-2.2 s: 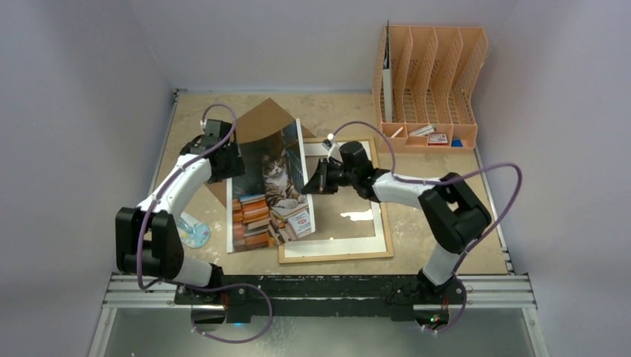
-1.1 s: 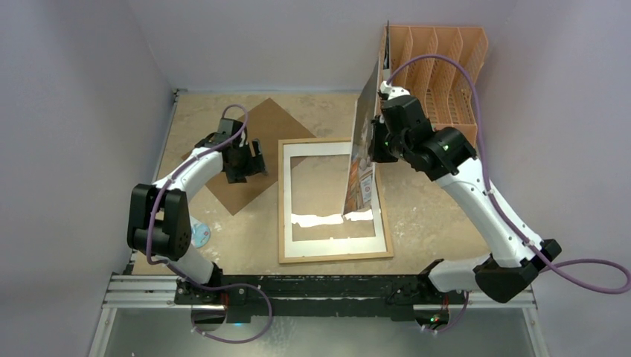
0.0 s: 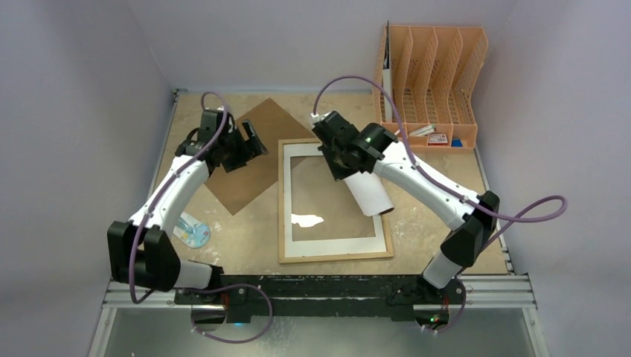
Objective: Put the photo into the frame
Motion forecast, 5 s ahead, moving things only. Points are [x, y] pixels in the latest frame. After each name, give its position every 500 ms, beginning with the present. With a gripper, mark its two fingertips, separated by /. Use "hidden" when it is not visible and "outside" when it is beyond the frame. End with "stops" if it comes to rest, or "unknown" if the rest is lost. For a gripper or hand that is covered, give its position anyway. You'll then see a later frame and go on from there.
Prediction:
cat photo with white back: [353, 173] [329, 181] [318, 184] [311, 188] [307, 191] [308, 193] [315, 195] [322, 196] [328, 193] [329, 188] [331, 182]
robot's left gripper: [247, 162]/[267, 151] [241, 156]/[261, 142] [255, 159]/[274, 147] [268, 171]/[279, 164] [271, 178]/[273, 177] [268, 181]/[274, 177] [276, 179]/[276, 179] [286, 172]/[286, 172] [294, 168]/[295, 168] [296, 162]/[296, 161] [308, 157]/[308, 157]
robot's right gripper: [340, 172]/[340, 172] [302, 186]/[302, 186] [287, 188]/[287, 188] [278, 198]/[279, 198] [273, 204]/[287, 201] [325, 174]/[339, 177] [357, 174]/[369, 179] [374, 183]/[386, 190] [377, 186]/[389, 193] [379, 195]/[389, 200] [379, 195]/[385, 198]

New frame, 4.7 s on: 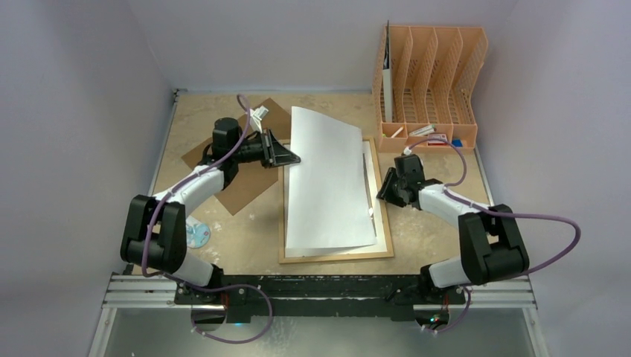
cat photo with white back: [328, 183] [334, 181] [339, 188] [335, 204] [335, 198] stops
robot's left gripper: [300, 159]/[300, 159] [308, 154]/[309, 153] [309, 163]/[309, 162] [301, 180]/[301, 180] [299, 178]/[300, 178] [297, 178]/[297, 177] [298, 176]/[298, 176] [296, 178]/[297, 177] [291, 179]/[299, 174] [264, 170]/[287, 163] [225, 158]/[249, 148]
robot's right gripper: [378, 196]/[387, 199] [378, 195]/[386, 198] [384, 194]/[398, 200] [387, 194]/[402, 200] [387, 194]/[402, 200] [387, 193]/[402, 200] [386, 193]/[400, 199] [386, 194]/[400, 200] [385, 193]/[399, 200] [385, 174]/[400, 180] [358, 176]/[369, 180]

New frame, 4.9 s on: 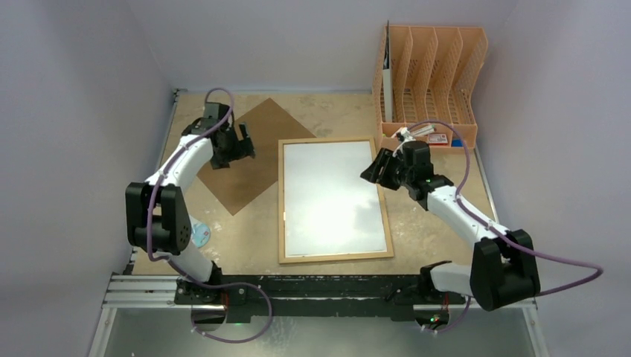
brown backing board: [251, 156] [251, 156] [251, 156] [251, 156] [251, 156] [251, 156] [243, 157] [237, 158] [234, 159] stops
robot's left gripper: [230, 164]/[254, 155] [217, 126]/[239, 119] [218, 146]/[238, 137] [210, 160]/[229, 151] [196, 122]/[219, 118] [203, 130]/[222, 125] [197, 145]/[214, 139] [186, 169]/[200, 162] [187, 183]/[203, 175] [169, 143]/[191, 133] [179, 153]/[200, 144]
robot's right gripper: [361, 174]/[372, 178] [302, 173]/[313, 177] [251, 158]/[262, 160] [251, 169]/[262, 171] [255, 178]/[268, 182] [255, 184]/[267, 189] [253, 181]/[265, 187] [250, 181]/[261, 186] [251, 181]/[261, 185] [257, 174]/[270, 181] [259, 163]/[271, 170]

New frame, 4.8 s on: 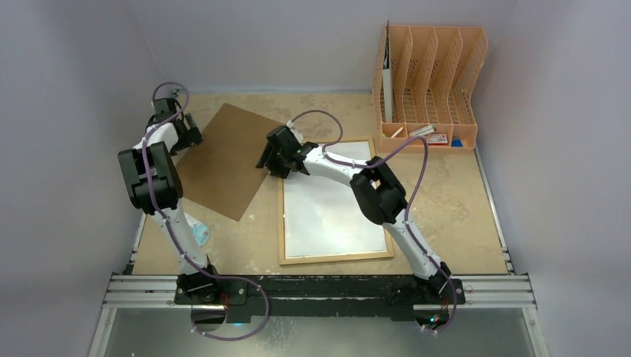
robot's left gripper: [177, 152]/[198, 142] [180, 153]/[201, 144] [174, 165]/[193, 154] [178, 174]/[196, 163] [176, 175]/[195, 163] [175, 173]/[195, 162] [178, 171]/[195, 161] [179, 169]/[195, 159] stops
robot's right gripper: [259, 166]/[272, 172] [257, 162]/[269, 167] [252, 160]/[264, 163] [261, 160]/[274, 163] [263, 162]/[276, 166] [260, 162]/[272, 168] [259, 162]/[271, 168] [256, 161]/[266, 167] [249, 154]/[259, 159] [263, 164]/[274, 170] [261, 168]/[274, 174]

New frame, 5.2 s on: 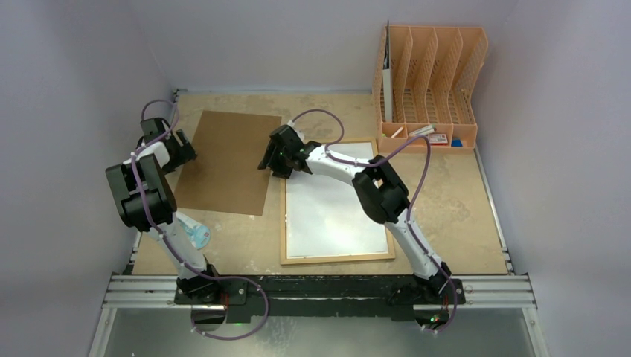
cat photo with white back: [335, 198] [335, 198] [335, 198] [335, 198] [335, 198] [338, 198] [345, 196] stops
brown backing board: [230, 161] [230, 161] [229, 161] [233, 159] [235, 159] [238, 163] [241, 170] stops
wooden picture frame: [335, 200] [335, 200] [335, 200] [335, 200] [335, 200] [338, 200] [345, 197] stops
robot's left gripper: [175, 168]/[194, 157] [182, 170]/[198, 159] [184, 170]/[198, 159] [190, 169]/[202, 158] [189, 168]/[203, 156] [193, 180]/[210, 167] [198, 192]/[215, 178] [196, 203]/[216, 188] [194, 205]/[214, 190] [195, 205]/[214, 189] [198, 197]/[214, 184]
robot's right gripper: [261, 168]/[274, 174] [260, 167]/[272, 173] [258, 168]/[268, 173] [250, 161]/[259, 166] [257, 161]/[267, 166] [266, 182]/[279, 188] [273, 184]/[288, 188] [277, 175]/[294, 178] [274, 170]/[291, 170] [272, 173]/[289, 172] [271, 174]/[284, 175]

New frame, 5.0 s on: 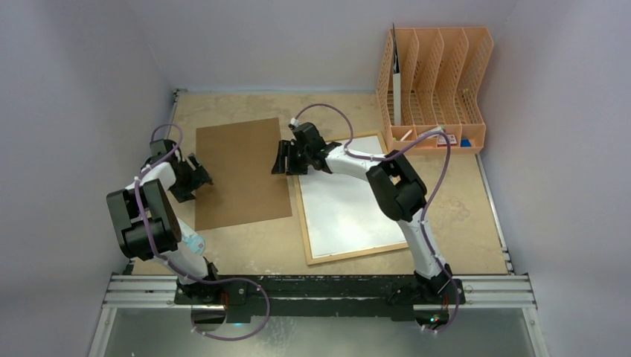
robot's left gripper: [198, 197]/[214, 183] [204, 192]/[219, 180] [199, 192]/[217, 178] [200, 197]/[216, 184] [218, 196]/[230, 182] [212, 197]/[227, 183] [200, 195]/[218, 180] [174, 177]/[196, 163] [178, 183]/[194, 171] [190, 176]/[200, 166] [190, 176]/[199, 167]
robot's right gripper: [271, 174]/[283, 175] [260, 168]/[269, 170] [268, 169]/[282, 170] [275, 180]/[291, 178] [273, 179]/[290, 177] [270, 180]/[287, 178] [269, 179]/[286, 178] [271, 183]/[287, 184] [266, 183]/[279, 187] [263, 180]/[274, 186] [260, 170]/[268, 176]

